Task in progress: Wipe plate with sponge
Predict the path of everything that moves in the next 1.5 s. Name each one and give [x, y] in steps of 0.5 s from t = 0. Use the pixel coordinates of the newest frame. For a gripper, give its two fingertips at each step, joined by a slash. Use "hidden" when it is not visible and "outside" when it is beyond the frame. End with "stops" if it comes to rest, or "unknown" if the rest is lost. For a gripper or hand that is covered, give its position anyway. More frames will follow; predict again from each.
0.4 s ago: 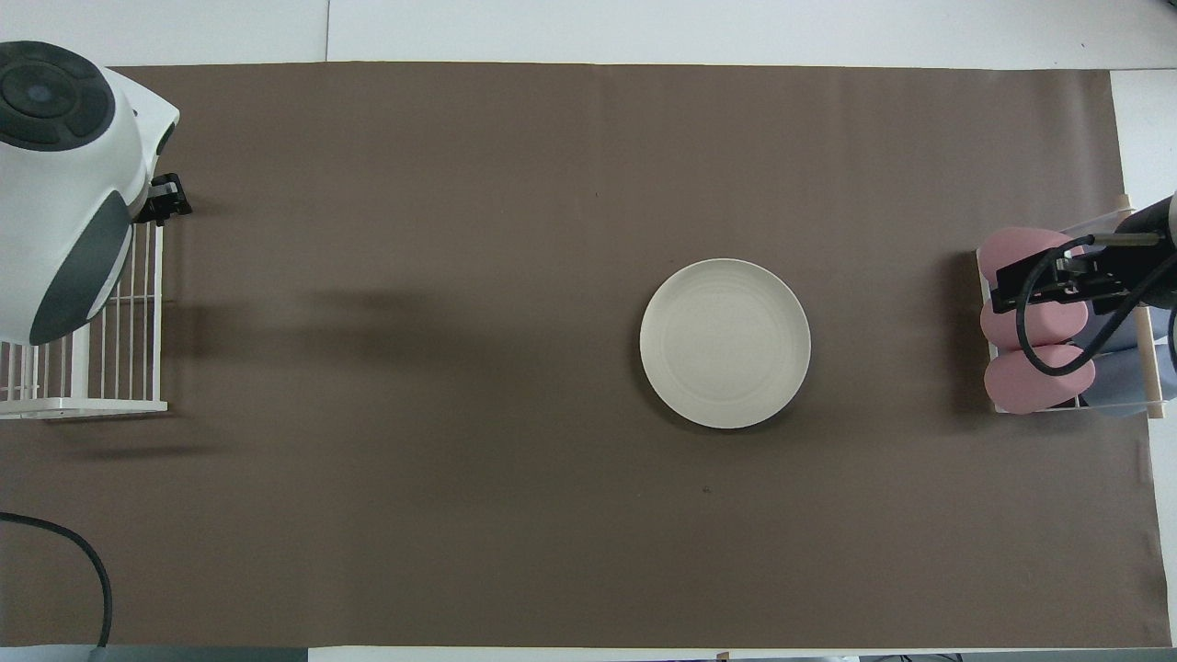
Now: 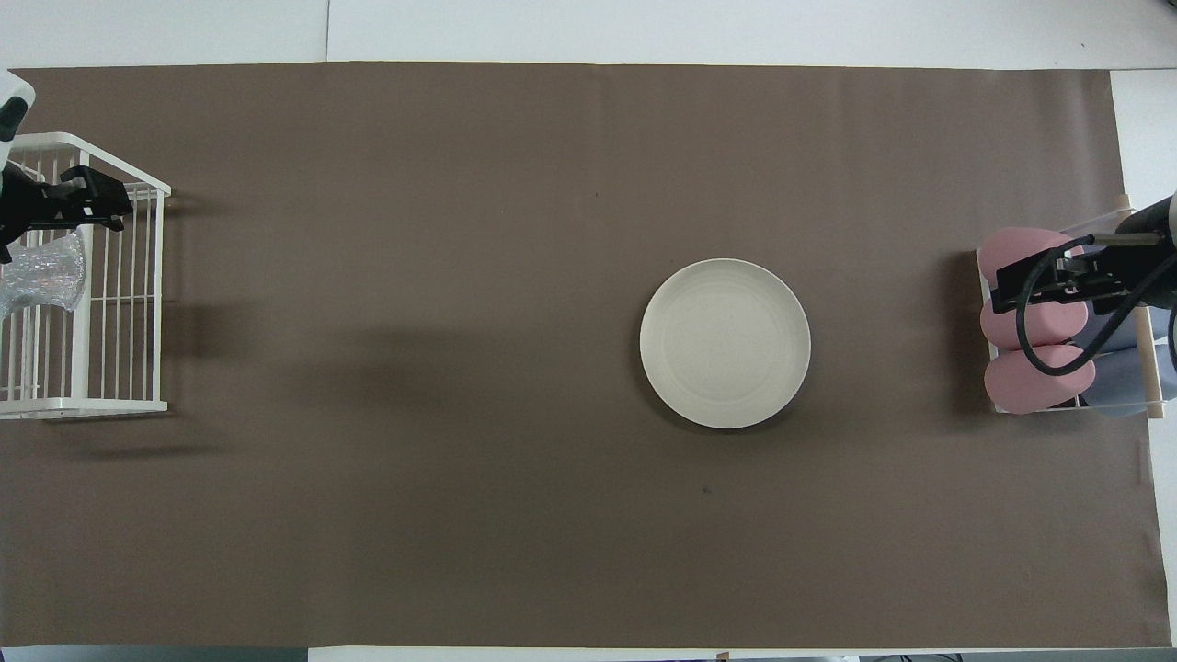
robot's left gripper: [109, 218]/[5, 248] [150, 284]/[51, 309] [161, 303]/[65, 323] [152, 310]/[54, 330]

